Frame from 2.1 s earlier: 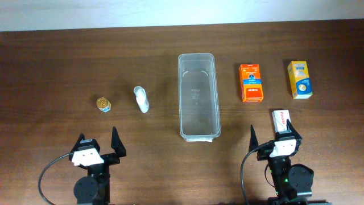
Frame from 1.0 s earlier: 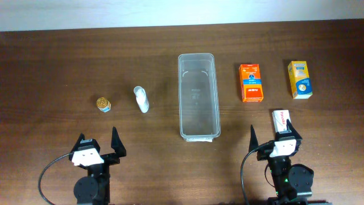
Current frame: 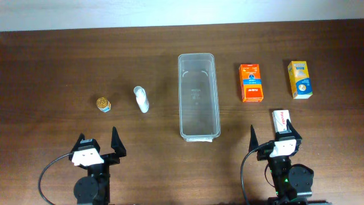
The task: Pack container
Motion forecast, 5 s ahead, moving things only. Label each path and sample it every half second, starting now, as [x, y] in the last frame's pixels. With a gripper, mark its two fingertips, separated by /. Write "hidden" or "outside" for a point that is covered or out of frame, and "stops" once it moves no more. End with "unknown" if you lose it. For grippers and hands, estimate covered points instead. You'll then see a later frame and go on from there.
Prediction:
robot's right gripper: [253, 126]/[283, 122] [252, 126]/[282, 121] [253, 121]/[286, 114] [261, 92]/[297, 83] [253, 62]/[284, 54] [241, 71]/[267, 68] [244, 73]/[270, 68] [243, 76]/[268, 71] [240, 76]/[263, 73] [239, 80]/[261, 80] [241, 83]/[264, 83]

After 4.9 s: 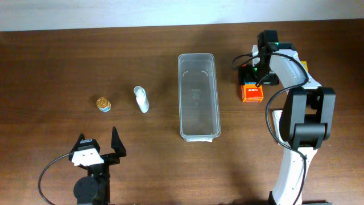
orange box: [251, 83] [251, 83] [251, 83] [250, 83] [254, 75] [241, 68] [216, 66] [200, 68] [197, 74] [197, 81] [193, 84]
robot's right gripper: [241, 83]/[264, 83] [241, 81]/[260, 82] [239, 81]/[257, 81] [242, 81]/[255, 80] [244, 78]/[257, 77] [240, 57]/[255, 57] [200, 62]/[215, 61] [187, 64]/[201, 64] [187, 70]/[201, 70] [188, 79]/[202, 79] [186, 80]/[199, 80]

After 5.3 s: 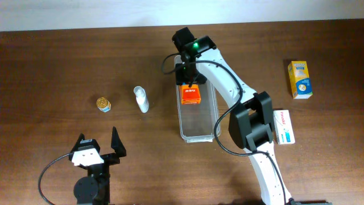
robot's right gripper: [180, 83]/[193, 82] [178, 83]/[194, 82] [179, 82]/[196, 81] [188, 69]/[205, 69] [196, 65]/[214, 66] [195, 60]/[214, 60] [246, 46]/[273, 46] [294, 62]/[323, 65] [289, 79]/[315, 81] [287, 81]/[311, 81] [288, 81]/[313, 83]

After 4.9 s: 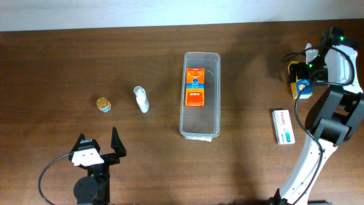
yellow and blue box: [300, 80] [300, 80] [300, 80] [302, 77] [290, 66] [256, 51] [212, 59] [197, 67] [198, 73] [197, 77] [196, 79]
robot's right gripper: [289, 81]/[313, 83] [287, 83]/[311, 85] [289, 84]/[308, 85] [292, 84]/[304, 85] [289, 70]/[302, 71] [244, 55]/[257, 56] [200, 65]/[213, 67] [188, 73]/[202, 74] [191, 78]/[204, 79] [190, 82]/[203, 82] [187, 82]/[200, 83]

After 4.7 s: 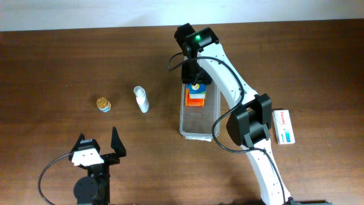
robot's right gripper: [190, 83]/[203, 84] [186, 82]/[201, 83] [187, 81]/[202, 82] [203, 55]/[222, 57] [237, 40]/[260, 44] [273, 67]/[304, 71] [264, 123]/[293, 123] [272, 126]/[299, 127] [271, 128]/[297, 129] [268, 131]/[293, 132] [267, 130]/[292, 131]

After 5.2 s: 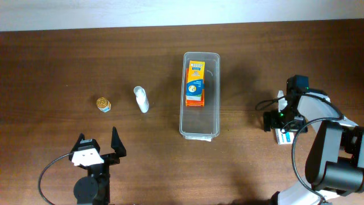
white Panadol box: [283, 127] [280, 126] [278, 125] [275, 114] [249, 97] [228, 100] [207, 104] [201, 107] [201, 111] [200, 116] [200, 119]
robot's right gripper: [266, 130]/[291, 131] [270, 128]/[285, 129] [270, 127]/[281, 128] [267, 115]/[278, 117] [239, 98]/[250, 100] [207, 103]/[219, 106] [197, 103]/[210, 105] [193, 108]/[205, 109] [194, 111]/[207, 112] [193, 113]/[206, 114] [197, 96]/[222, 98]

